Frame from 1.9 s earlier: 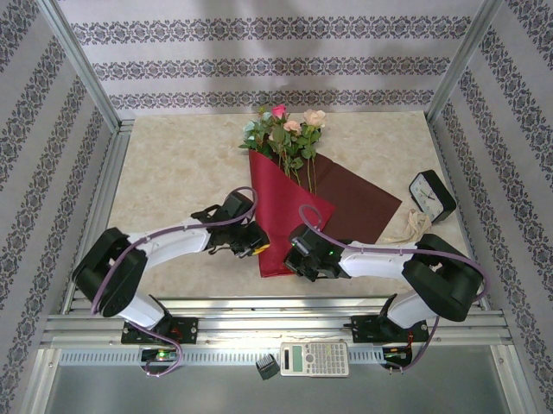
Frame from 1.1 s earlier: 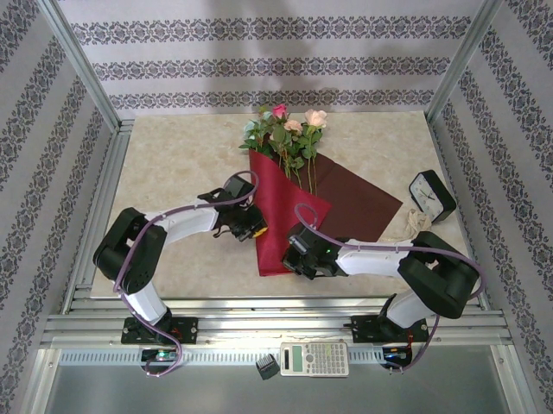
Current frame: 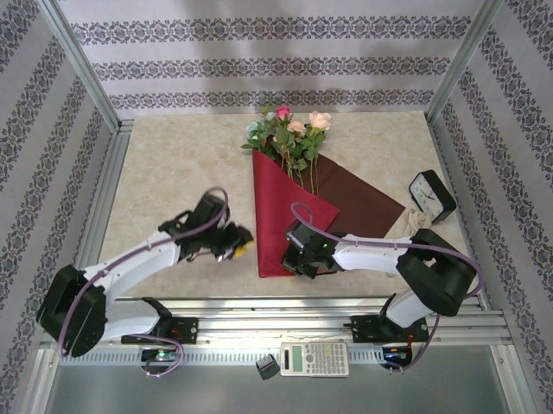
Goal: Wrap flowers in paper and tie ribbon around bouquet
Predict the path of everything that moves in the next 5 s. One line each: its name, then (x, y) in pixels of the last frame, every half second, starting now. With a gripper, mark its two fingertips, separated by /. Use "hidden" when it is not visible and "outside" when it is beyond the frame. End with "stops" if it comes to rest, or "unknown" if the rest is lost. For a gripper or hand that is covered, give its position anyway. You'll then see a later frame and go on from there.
robot's left gripper: (246, 247)/(252, 241) (251, 280)/(258, 273) (254, 282)/(260, 276) (257, 272)/(264, 265) (254, 272)/(261, 266) (255, 277)/(261, 271) (257, 275)/(260, 273) (261, 271)/(261, 271) (263, 268)/(263, 268) stops
robot's right gripper: (286, 267)/(287, 267) (283, 265)/(283, 266) (283, 265)/(283, 266) (283, 265)/(283, 266) (283, 265)/(283, 265) (283, 265)/(283, 266) (283, 265)/(283, 266) (284, 264)/(290, 267) (277, 265)/(287, 279) (270, 263)/(276, 276) (269, 258)/(272, 266)

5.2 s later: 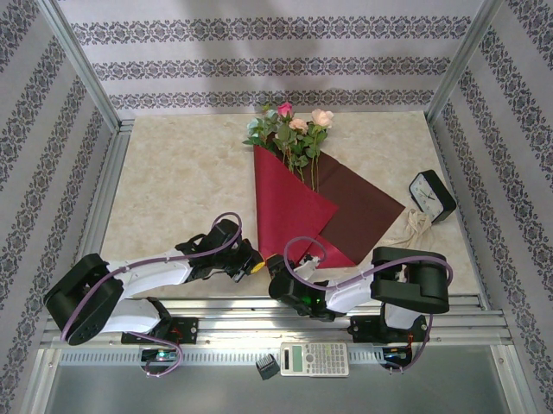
red wrapping paper: (316, 210) (316, 210) (317, 209) (317, 208) (318, 204) (316, 207) (317, 206) (318, 202) (320, 199) stops
robot's left gripper: (263, 263)/(263, 263) (262, 263)/(262, 263) (253, 262)/(260, 253) (254, 264)/(263, 254) (267, 254)/(267, 253) (266, 243)/(270, 237) (266, 228)/(271, 223) (266, 209)/(268, 206) (266, 189)/(266, 189) (267, 180)/(267, 180) (267, 173)/(268, 173)
robot's right gripper: (271, 257)/(273, 263) (270, 257)/(273, 265) (272, 260)/(272, 260) (273, 259)/(273, 260) (276, 258)/(276, 258) (277, 256)/(277, 257) (279, 257)/(279, 258) (282, 254)/(282, 254) (283, 251)/(283, 252) (286, 248)/(286, 248) (285, 245)/(285, 246)

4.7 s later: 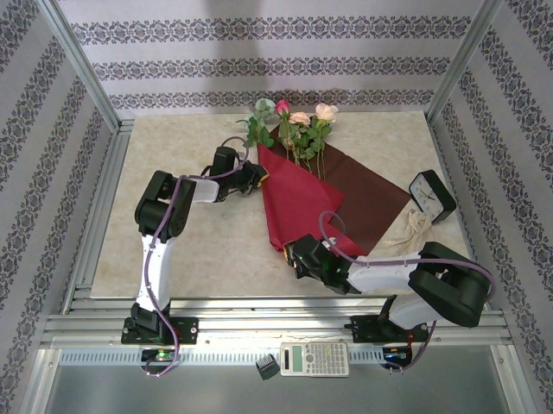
red wrapping paper: (322, 198) (322, 197) (321, 198) (321, 198) (319, 201) (317, 204) (317, 205) (316, 206) (316, 208) (317, 207) (311, 203)
robot's left gripper: (266, 176)/(267, 174) (265, 165)/(265, 165) (264, 159)/(264, 159) (262, 156)/(262, 156) (246, 166)/(251, 153) (261, 221)/(266, 215) (276, 247)/(282, 243) (269, 260)/(276, 257) (288, 251)/(294, 248) (289, 262)/(294, 260) (289, 262)/(294, 260)
robot's right gripper: (285, 248)/(285, 248) (285, 246)/(285, 246) (284, 246)/(284, 247) (282, 248)/(282, 248) (282, 251)/(282, 251) (272, 245)/(280, 260) (352, 242)/(358, 255) (359, 259)/(365, 274) (355, 257)/(359, 270) (356, 264)/(357, 265) (352, 249)/(352, 249)

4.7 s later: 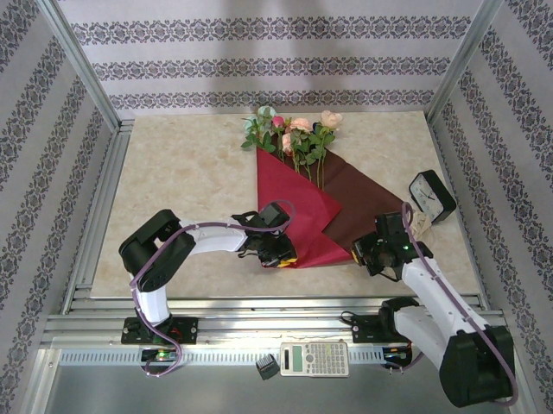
red wrapping paper: (317, 206) (307, 201) (298, 197) (289, 196) (282, 201) (273, 203) (271, 205) (271, 207) stops
bunch of artificial roses: (289, 158) (288, 159) (287, 160) (285, 161) (283, 162) (281, 165) (279, 167) stops
robot's left gripper: (289, 262)/(294, 260) (289, 262)/(294, 260) (278, 255)/(283, 251) (271, 255)/(274, 252) (251, 255)/(253, 253) (250, 253)/(251, 252) (222, 245)/(230, 233) (236, 245)/(245, 232) (244, 247)/(248, 242) (244, 248)/(247, 243) (238, 247)/(242, 243)
robot's right gripper: (354, 253)/(354, 253) (343, 242)/(344, 242) (306, 222)/(306, 222) (278, 223)/(278, 223) (266, 224)/(266, 224) (242, 240)/(243, 240) (239, 246)/(239, 246) (238, 255)/(238, 255) (238, 258)/(246, 258) (277, 218)/(286, 221) (282, 251)/(288, 254)

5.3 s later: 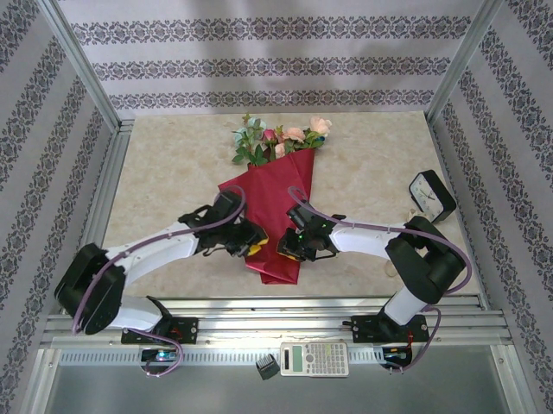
red wrapping paper: (270, 210) (268, 212) (265, 214) (264, 214) (264, 214) (263, 214) (257, 216) (253, 216) (252, 209) (253, 203) (253, 203)
bunch of artificial roses: (279, 170) (276, 172) (276, 173) (276, 173) (276, 173) (275, 173) (272, 175) (268, 175) (266, 169) (266, 164) (267, 164)
robot's left gripper: (259, 246)/(265, 240) (261, 271)/(265, 266) (257, 273)/(260, 268) (256, 272)/(258, 269) (255, 272)/(255, 272) (253, 270)/(253, 270) (239, 271)/(239, 271) (228, 272)/(232, 265) (248, 255)/(254, 247) (246, 250)/(250, 245) (246, 252)/(248, 248)
robot's right gripper: (280, 252)/(287, 255) (281, 238)/(292, 243) (289, 243)/(298, 248) (291, 248)/(301, 253) (293, 245)/(302, 251) (288, 232)/(296, 236) (280, 221)/(284, 223) (264, 231)/(268, 233) (264, 222)/(268, 224) (262, 216)/(269, 219) (290, 190)/(299, 195)

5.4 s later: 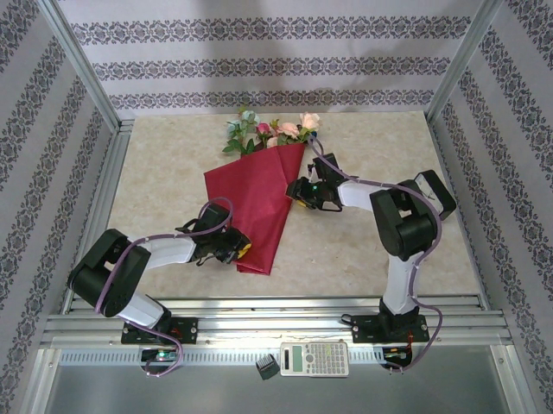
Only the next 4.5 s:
bunch of artificial roses: (267, 164) (265, 163) (265, 163) (264, 162) (264, 161) (267, 161) (268, 161) (264, 160) (260, 159) (257, 159)
robot's right gripper: (287, 194)/(296, 199) (285, 195)/(286, 195) (276, 190)/(284, 195) (276, 212)/(276, 212) (272, 230)/(274, 232) (269, 243)/(274, 245) (263, 251)/(270, 255) (269, 243)/(278, 247) (272, 215)/(281, 221) (274, 190)/(281, 197)

